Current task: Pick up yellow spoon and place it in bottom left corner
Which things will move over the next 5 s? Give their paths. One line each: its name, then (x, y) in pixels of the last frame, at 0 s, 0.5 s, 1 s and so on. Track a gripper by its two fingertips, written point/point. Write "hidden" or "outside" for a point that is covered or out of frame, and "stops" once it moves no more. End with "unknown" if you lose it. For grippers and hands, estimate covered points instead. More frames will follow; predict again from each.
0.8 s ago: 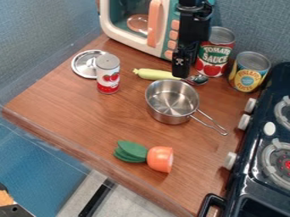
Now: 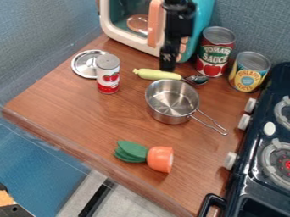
spoon with yellow handle: (170, 77) (170, 77) (170, 77) (171, 74) (173, 63) (176, 52) (157, 45) (107, 52) (73, 89) (64, 104) (59, 113)
black robot gripper: (167, 71)/(171, 58) (149, 65)/(154, 53) (140, 74)/(145, 61) (145, 82)/(148, 70) (147, 70)/(150, 60) (150, 58)/(152, 51) (130, 50)/(131, 45) (76, 56)/(79, 51) (42, 88)/(45, 82) (34, 102)/(37, 96) (29, 110)/(33, 104)

